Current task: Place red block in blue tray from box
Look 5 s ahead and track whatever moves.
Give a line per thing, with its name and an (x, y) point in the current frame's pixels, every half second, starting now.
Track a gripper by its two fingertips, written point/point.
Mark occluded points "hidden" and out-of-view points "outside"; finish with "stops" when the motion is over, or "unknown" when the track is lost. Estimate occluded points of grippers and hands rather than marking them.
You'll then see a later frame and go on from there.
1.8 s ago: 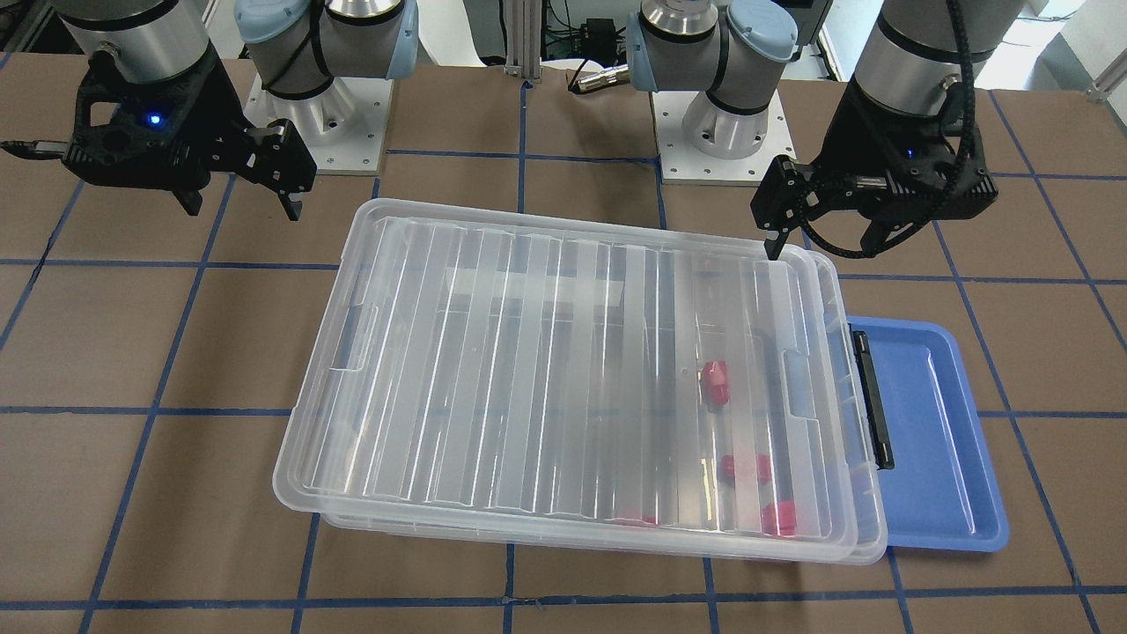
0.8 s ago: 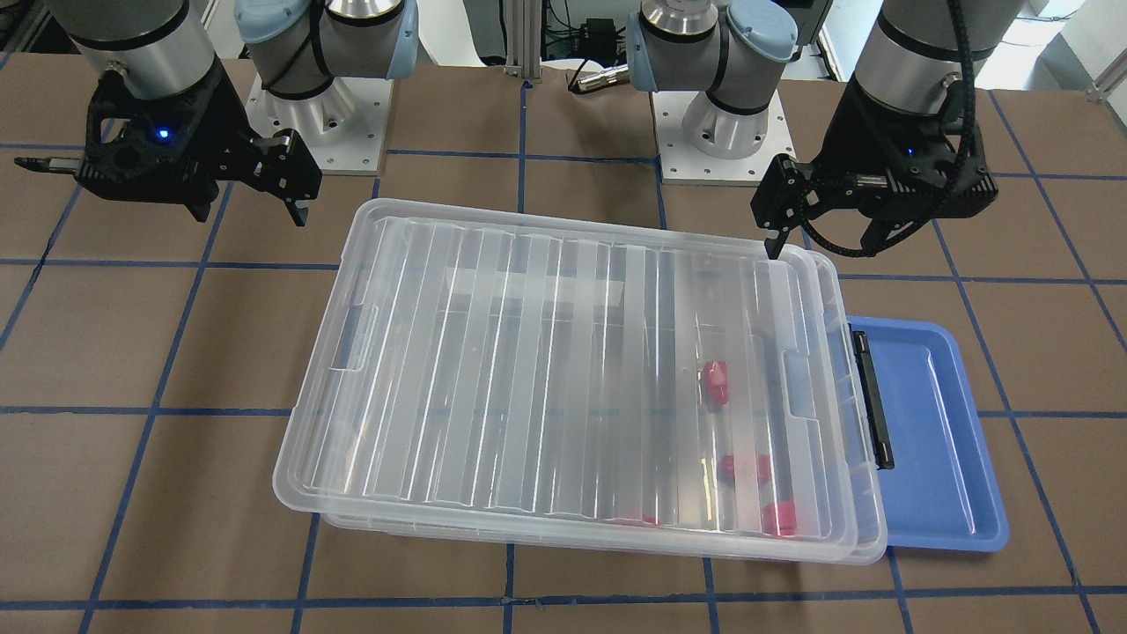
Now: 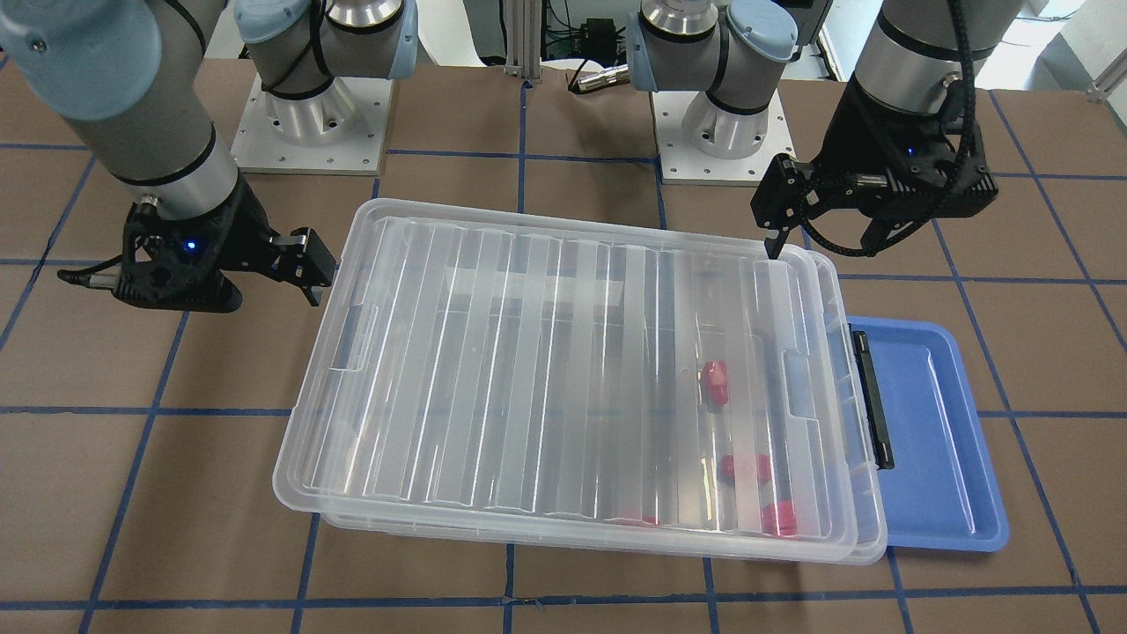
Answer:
clear plastic box lid: (583, 373) (583, 373) (578, 374) (562, 374) (547, 375) (523, 374) (498, 372) (473, 370) (458, 369) (443, 368) (437, 368)
robot's right gripper: (315, 300)/(232, 296) (323, 347)/(243, 343) (332, 366)/(253, 364) (328, 374)/(250, 371) (303, 379)/(224, 375) (277, 381)/(197, 379) (253, 383)/(172, 381) (221, 383)/(138, 382) (206, 382)/(121, 381) (189, 378)/(103, 378) (182, 376)/(96, 376)

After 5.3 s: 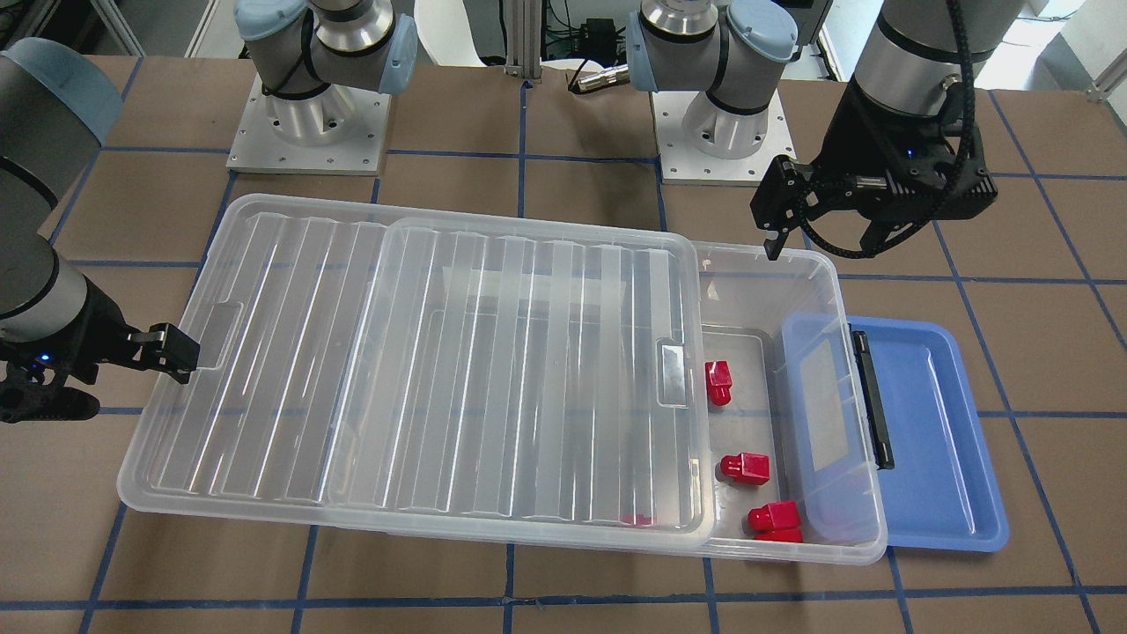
robot's left gripper: (861, 252)/(773, 254) (861, 252)/(773, 254) (846, 270)/(762, 271) (814, 321)/(740, 323) (794, 337)/(726, 338) (788, 349)/(723, 351) (780, 354)/(717, 358) (775, 358)/(715, 362) (770, 361)/(711, 365) stops
robot's right gripper: (183, 375)/(97, 375) (167, 350)/(74, 350) (138, 292)/(36, 289) (154, 287)/(56, 284) (184, 321)/(97, 319) (194, 339)/(110, 338) (196, 343)/(113, 341) (200, 347)/(119, 346) (202, 350)/(121, 349) (184, 354)/(103, 352) (178, 354)/(96, 352)

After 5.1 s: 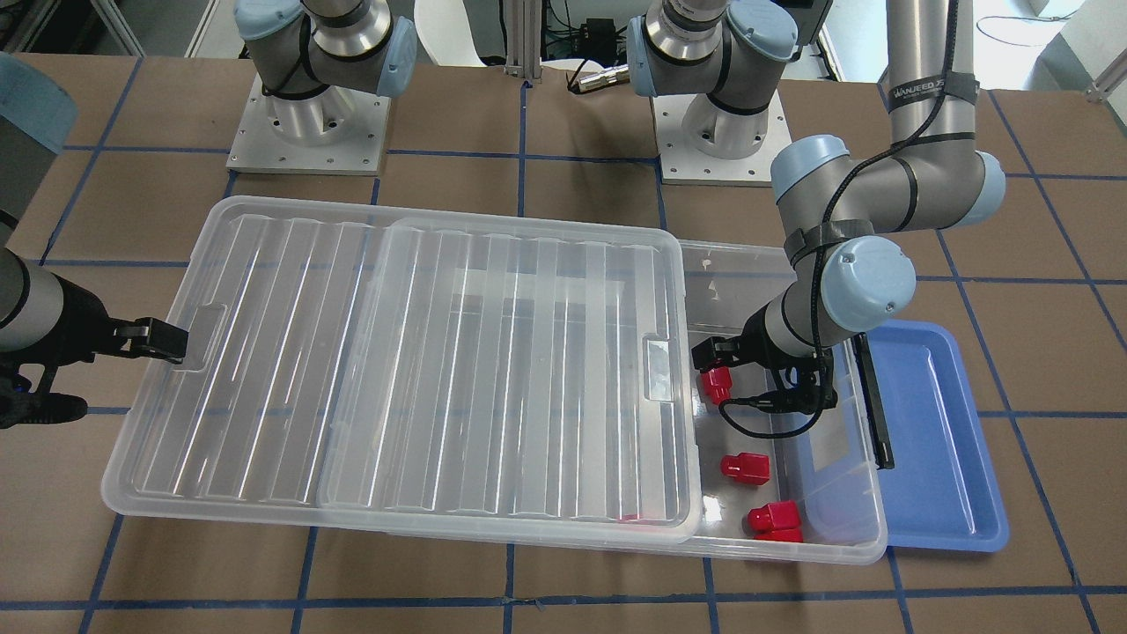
clear plastic box lid: (421, 368) (417, 367) (414, 366) (414, 366) (414, 366) (414, 366) (414, 366) (414, 366) (422, 367) (457, 369) (492, 371)
red block: (717, 382) (717, 382) (717, 382) (717, 382) (724, 381) (747, 375) (800, 357) (878, 370) (948, 398) (935, 413) (921, 429)
robot's left gripper: (761, 361)/(703, 366) (756, 359)/(700, 365) (749, 360)/(695, 366) (734, 365)/(696, 369) (727, 368)/(707, 370) (747, 364)/(726, 366) (798, 339)/(773, 342) (896, 344)/(870, 345) (956, 388)/(933, 385) (937, 412)/(916, 409) (927, 419)/(906, 417)
robot's right gripper: (176, 354)/(94, 352) (170, 352)/(87, 351) (159, 344)/(73, 341) (128, 305)/(32, 296) (122, 287)/(25, 271) (141, 292)/(50, 278) (139, 298)/(53, 282) (125, 329)/(42, 316) (147, 332)/(68, 320) (178, 334)/(98, 327) (227, 335)/(146, 334)

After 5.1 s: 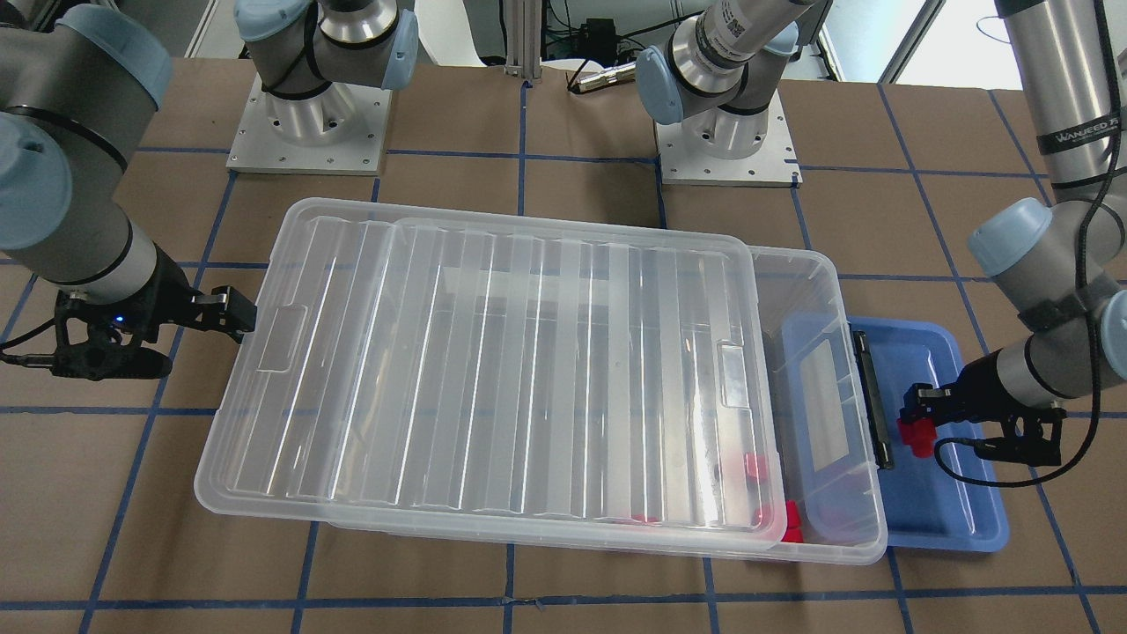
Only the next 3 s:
clear plastic box lid: (502, 372) (534, 373) (565, 374) (590, 375) stops
robot's left gripper: (926, 419)/(904, 417) (963, 417)/(906, 412) (982, 383)/(915, 375) (933, 333)/(856, 327) (839, 276)/(755, 270) (834, 250)/(746, 245) (848, 240)/(763, 238)
robot's right gripper: (243, 335)/(161, 334) (290, 334)/(210, 334) (317, 334)/(239, 334) (326, 335)/(249, 333) (310, 312)/(225, 310) (310, 233)/(221, 231) (309, 213)/(220, 211)

